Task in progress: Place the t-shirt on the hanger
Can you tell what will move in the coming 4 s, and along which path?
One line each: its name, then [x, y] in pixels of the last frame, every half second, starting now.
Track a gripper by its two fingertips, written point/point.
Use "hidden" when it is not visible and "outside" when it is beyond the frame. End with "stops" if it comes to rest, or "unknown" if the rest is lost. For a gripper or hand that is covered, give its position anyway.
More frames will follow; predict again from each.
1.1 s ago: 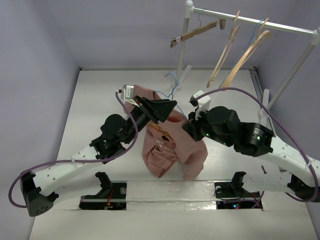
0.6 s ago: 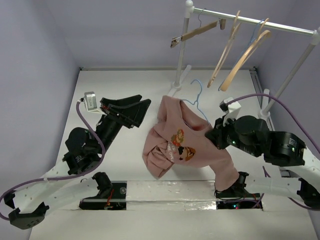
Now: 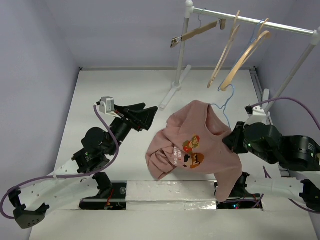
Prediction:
pink printed t-shirt: [196, 143] [199, 140] [213, 132] [231, 120] [237, 110] [239, 108] [242, 107] [246, 104] [249, 103]
light blue wire hanger: [218, 113] [231, 107] [249, 95] [269, 69] [275, 54] [285, 55] [287, 55] [285, 56] [282, 56]
thick curved wooden hanger: [247, 56] [247, 56] [247, 56] [247, 56] [246, 56] [250, 58] [251, 60] stops
thin blue wire hanger: [242, 56] [242, 56] [242, 56] [242, 56] [242, 56] [245, 57] [245, 59] stops
robot's left gripper: [145, 103]/[156, 106] [141, 111]/[152, 114] [136, 113]/[147, 117] [130, 113]/[145, 117] [128, 115]/[145, 117] [128, 115]/[144, 117] [127, 115]/[143, 117] [126, 115]/[143, 116] [134, 116]/[151, 118]
robot's right gripper: [223, 139]/[223, 139] [229, 130]/[229, 130] [247, 116]/[247, 116] [269, 96]/[269, 96] [271, 78]/[271, 78] [280, 76]/[280, 76] [276, 81]/[276, 81] [273, 78]/[294, 87] [248, 108]/[265, 106]

